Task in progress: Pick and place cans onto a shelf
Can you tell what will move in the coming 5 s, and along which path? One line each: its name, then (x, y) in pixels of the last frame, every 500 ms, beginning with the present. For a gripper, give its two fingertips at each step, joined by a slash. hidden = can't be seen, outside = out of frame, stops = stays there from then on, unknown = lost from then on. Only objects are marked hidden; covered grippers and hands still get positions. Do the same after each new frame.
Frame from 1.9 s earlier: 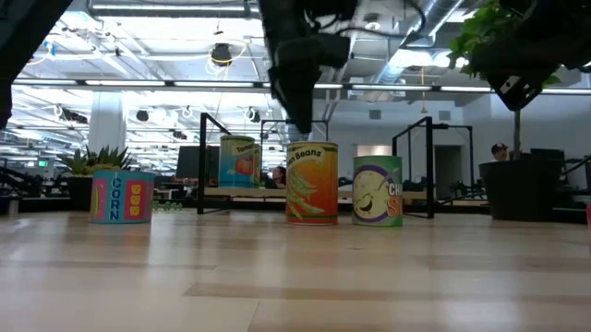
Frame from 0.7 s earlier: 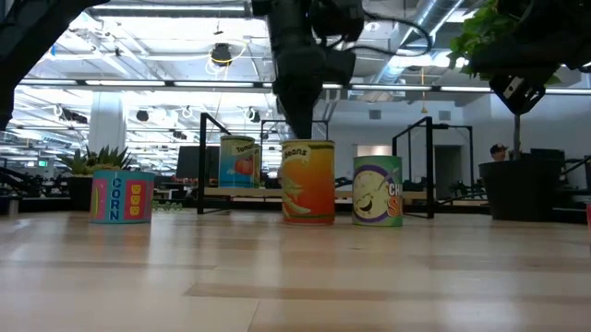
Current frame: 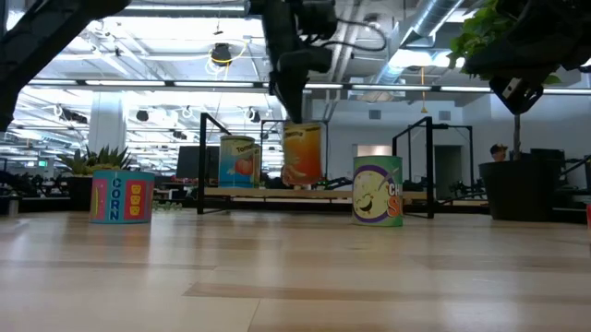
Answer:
orange green beans can: (302, 154) (278, 160) stops
robot's left gripper: (299, 124)/(299, 124) (277, 132)/(277, 132) (279, 133)/(279, 133) (279, 133)/(279, 133) (279, 133)/(279, 133) (276, 134)/(277, 134) (278, 134)/(280, 134) (325, 62)/(327, 53) (192, 58)/(180, 42) outside outside
robot's right gripper: (467, 61)/(466, 63) (467, 61)/(466, 63) (467, 60)/(466, 62) (467, 60)/(466, 62) (468, 60)/(467, 62) (470, 60)/(469, 62) (470, 61)/(469, 63) (469, 60)/(469, 62) (469, 61)/(468, 63) (476, 77)/(476, 79) (479, 85)/(478, 87)

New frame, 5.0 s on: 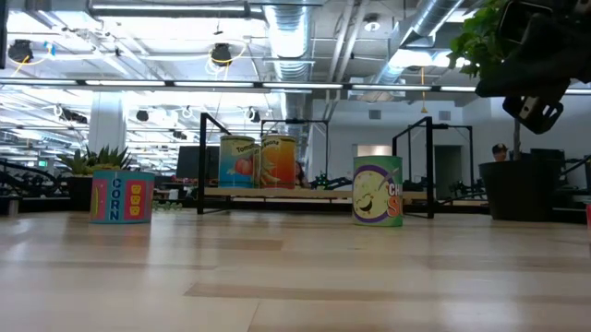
blue and pink corn can: (122, 196) (122, 196) (122, 196) (122, 196) (122, 196) (122, 196) (170, 198) (205, 198) (211, 198) stops
yellow pepper-patterned can: hidden hidden hidden (104, 198) (257, 200) stops
robot's left gripper: outside outside outside (148, 178)/(148, 178) (179, 101)/(179, 101) (52, 167)/(52, 167) (82, 207)/(82, 207) (197, 173)/(197, 173) (152, 136)/(152, 136) (141, 137)/(141, 137) (152, 135)/(152, 135)
robot's right gripper: (479, 85)/(478, 87) (478, 71)/(477, 73) (483, 67)/(482, 70) (483, 68)/(482, 71) (483, 69)/(482, 72) (492, 78)/(491, 80) (494, 80)/(493, 82) (491, 80)/(491, 82) (463, 16)/(463, 17) (397, 136)/(398, 135) (351, 117)/(352, 118)

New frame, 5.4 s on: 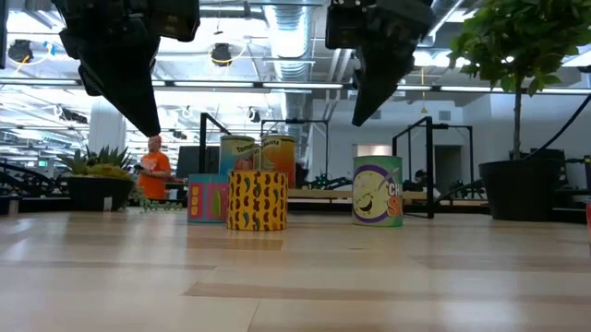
green chicken soup can: (378, 191) (376, 191) (375, 191) (370, 191) (327, 134) (323, 133) (331, 149) (315, 154) (318, 156) (318, 156) (316, 161)
robot's left gripper: (153, 135)/(153, 135) (162, 131)/(162, 131) (165, 131)/(165, 131) (165, 131)/(165, 131) (169, 130)/(169, 129) (172, 129)/(172, 129) (176, 127)/(176, 127) stops
robot's right gripper: (355, 116)/(353, 123) (370, 133)/(364, 140) (375, 159)/(371, 161) (366, 174)/(365, 171) (319, 111)/(319, 111) (319, 82)/(319, 82) (320, 128)/(320, 128) (305, 131)/(305, 131) (307, 133)/(307, 133) stops

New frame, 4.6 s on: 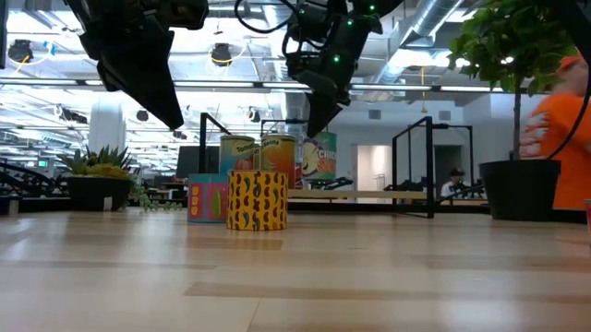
robot's left gripper: (177, 127)/(177, 127) (177, 127)/(177, 127) (177, 127)/(177, 127) (177, 127)/(177, 127) (177, 127)/(177, 127) (177, 127)/(177, 127) (177, 127)/(177, 127) (170, 131)/(170, 131) (184, 132)/(184, 132) (202, 152)/(202, 152) (203, 161)/(197, 160)
robot's right gripper: (307, 134)/(309, 134) (310, 139)/(312, 139) (308, 138)/(313, 138) (309, 101)/(314, 103) (324, 117)/(327, 121) (320, 97)/(322, 104) (309, 90)/(314, 98) (334, 77)/(338, 89) (390, 49)/(402, 54) (437, 16)/(452, 22) (463, 39)/(476, 43)

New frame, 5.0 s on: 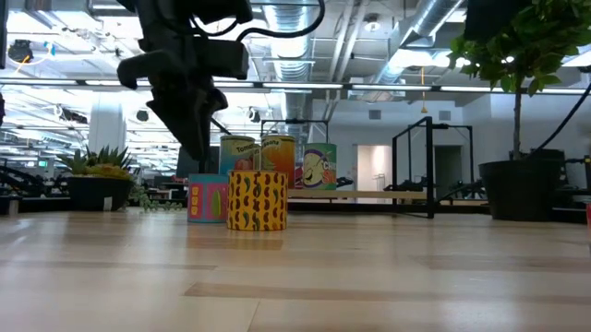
blue and pink corn can: (211, 198) (210, 198) (211, 198) (227, 198) (227, 198) (328, 201) (381, 202) stops
yellow pepper-patterned can: (257, 200) (257, 200) (257, 200) (257, 200) (257, 200) (257, 200) (257, 200) (285, 201) (313, 201) (324, 201) (324, 201)
robot's left gripper: (203, 161)/(197, 160) (213, 174)/(203, 176) (199, 187)/(193, 189) (274, 146)/(273, 147) (161, 189)/(161, 189) (192, 192)/(192, 192) (210, 227)/(210, 227) (266, 188)/(266, 188) (303, 178)/(303, 178) (335, 123)/(335, 123) (325, 183)/(325, 183)
robot's right gripper: (463, 39)/(476, 43) (508, 53)/(523, 58) (546, 53)/(564, 59) (542, 57)/(560, 62) (553, 60)/(573, 65) (558, 61)/(579, 65) (567, 62)/(588, 66) (586, 64)/outside (586, 64)/outside (587, 63)/outside outside

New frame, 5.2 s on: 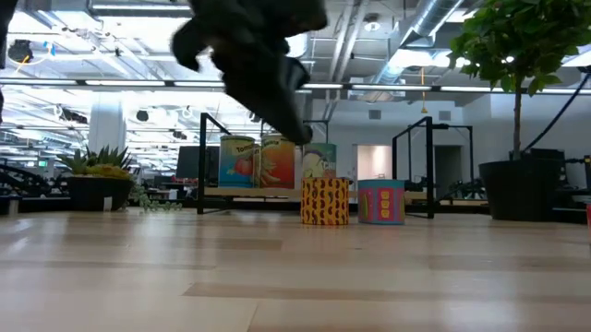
short orange can with red dots: (589, 216) (589, 216) (505, 216) (482, 214) (480, 213) (480, 213) (480, 213) (480, 213) (480, 213) (475, 212) (465, 111)
robot's left gripper: (301, 145)/(301, 145) (168, 121)/(168, 121) (143, 103)/(143, 103) (149, 102)/(149, 102) (156, 101)/(156, 101) (172, 106)/(172, 106) (180, 107)/(180, 107) stops
robot's right gripper: outside outside (484, 210)/(484, 210) (446, 69)/(447, 70) (507, 105)/(509, 104) (455, 160)/(456, 159) (467, 179)/(469, 175) (485, 199)/(489, 182) (467, 212)/(473, 198) (465, 210)/(467, 207) (455, 103)/(455, 103)

